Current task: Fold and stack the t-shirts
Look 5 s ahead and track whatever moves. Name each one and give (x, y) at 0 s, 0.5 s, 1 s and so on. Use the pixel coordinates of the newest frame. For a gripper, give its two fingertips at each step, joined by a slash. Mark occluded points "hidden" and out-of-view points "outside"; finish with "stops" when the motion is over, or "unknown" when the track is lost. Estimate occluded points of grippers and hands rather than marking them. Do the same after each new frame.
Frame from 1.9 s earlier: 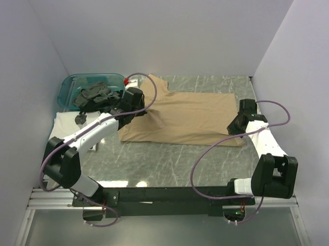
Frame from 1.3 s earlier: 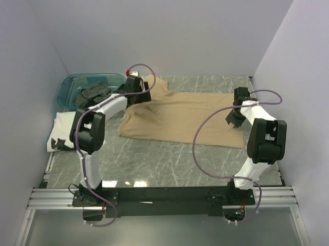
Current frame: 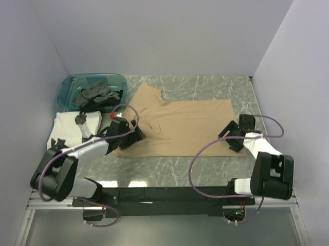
tan t-shirt: (177, 127) (175, 135) stops
robot's left gripper: (131, 144)/(145, 137) (124, 145)/(139, 138) (128, 152)/(143, 145) (127, 157)/(140, 149) (125, 159)/(139, 150) (124, 160)/(138, 151) (124, 160)/(138, 152) (124, 161)/(138, 152) (123, 162)/(137, 153) (122, 163)/(136, 154) (124, 150)/(139, 142)
robot's right gripper: (219, 138)/(229, 148) (206, 133)/(220, 139) (149, 129)/(160, 127) (150, 136)/(156, 135) (154, 135)/(154, 135) (160, 135)/(160, 135) (162, 129)/(162, 129) (159, 131)/(167, 130) (151, 133)/(160, 132) (160, 129)/(168, 128) (172, 114)/(182, 114)

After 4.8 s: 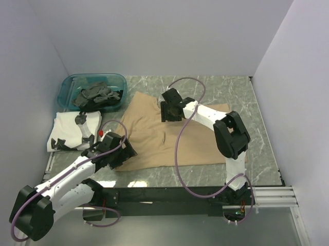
robot's left gripper: (122, 163)/(136, 153) (134, 113)/(150, 105) (138, 88)/(152, 82) (134, 93)/(146, 90) (137, 92)/(140, 92) (139, 95)/(139, 95) (141, 90)/(141, 90) (140, 95)/(140, 95) (140, 96)/(140, 96) (140, 101)/(140, 101) (139, 111)/(139, 111)
robot's right gripper: (163, 121)/(173, 120) (204, 104)/(216, 109) (220, 104)/(232, 111) (217, 107)/(229, 114) (217, 106)/(228, 114) (217, 106)/(229, 114) (223, 97)/(233, 102) (223, 104)/(230, 107) (226, 106)/(227, 106) (226, 107)/(226, 107) (230, 110)/(230, 110)

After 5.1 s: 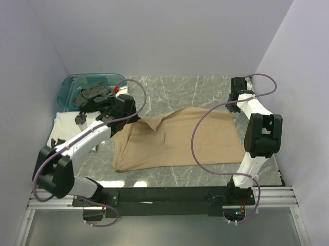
tan t-shirt: (180, 140) (181, 143) (181, 145) (180, 146) (180, 145) (184, 143) (187, 141) (185, 137) (181, 135) stops
robot's left gripper: (137, 115)/(137, 115) (134, 124)/(134, 124) (131, 134)/(131, 134) (130, 148)/(130, 147) (120, 163)/(135, 154) (133, 151)/(149, 144) (145, 133)/(160, 126) (175, 101)/(186, 93) (183, 96)/(191, 88) (176, 86)/(187, 79) (163, 83)/(178, 77)
robot's right gripper: (232, 111)/(232, 111) (236, 111)/(236, 111) (236, 116)/(236, 116) (237, 122)/(237, 122) (233, 123)/(246, 131) (209, 119)/(222, 126) (206, 130)/(218, 138) (178, 161)/(192, 163) (170, 170)/(185, 169) (178, 152)/(195, 151) (179, 161)/(195, 159)

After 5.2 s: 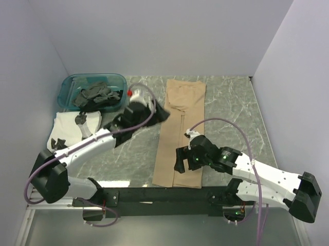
robot's left gripper: (155, 118)/(169, 113) (139, 154)/(153, 148) (137, 159)/(151, 152) (136, 160)/(151, 153) (137, 161)/(151, 154) (138, 163)/(153, 156) (141, 168)/(156, 163) (140, 179)/(155, 173) (146, 184)/(155, 181) (148, 183)/(152, 182) (156, 177)/(156, 177)
robot's right gripper: (175, 168)/(189, 163) (175, 184)/(183, 179) (176, 180)/(180, 177) (177, 182)/(179, 180) (178, 179)/(178, 179) (175, 180)/(175, 180) (170, 181)/(172, 180) (170, 182)/(173, 180) (191, 183)/(203, 183) (189, 187)/(193, 187) (193, 182)/(193, 182)

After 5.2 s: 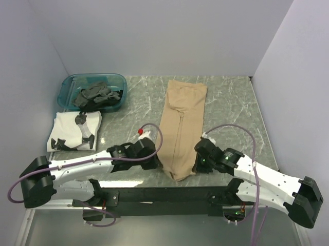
tan t-shirt: (182, 129) (182, 118) (182, 116) (182, 114) (182, 114) (182, 114) (182, 114) (182, 116) (181, 124) (179, 129) (179, 123)
robot's left gripper: (162, 165)/(162, 165) (167, 131)/(167, 131) (169, 116)/(169, 116) (169, 113)/(169, 113) (161, 116)/(175, 113) (154, 125)/(168, 122) (153, 140)/(163, 137) (159, 140)/(159, 139) (158, 146)/(158, 146) (152, 154)/(152, 154) (153, 128)/(153, 128)
robot's right gripper: (193, 170)/(193, 170) (197, 141)/(197, 141) (199, 127)/(199, 127) (199, 123)/(199, 123) (193, 119)/(205, 123) (193, 130)/(206, 134) (194, 145)/(202, 148) (196, 146)/(199, 148) (199, 153)/(199, 153) (201, 162)/(201, 162) (204, 139)/(204, 139)

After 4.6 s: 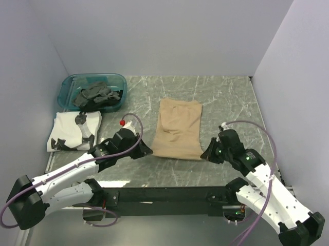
tan t-shirt: (178, 130) (179, 122) (178, 119) (178, 117) (178, 117) (178, 117) (178, 117) (178, 117) (178, 118) (158, 131) (132, 140)
robot's left gripper: (151, 151)/(152, 151) (153, 123)/(154, 123) (158, 104)/(158, 104) (159, 98)/(159, 98) (160, 97)/(162, 96) (151, 103)/(164, 98) (154, 113)/(168, 109) (157, 112)/(171, 110) (164, 114)/(164, 114) (139, 134)/(139, 134) (106, 133)/(106, 133)
robot's right gripper: (202, 157)/(202, 157) (204, 134)/(204, 134) (205, 118)/(205, 118) (202, 110)/(202, 110) (200, 105)/(203, 107) (202, 100)/(212, 107) (209, 112)/(221, 119) (213, 110)/(227, 117) (213, 111)/(227, 117) (215, 111)/(229, 118) (217, 110)/(232, 118)

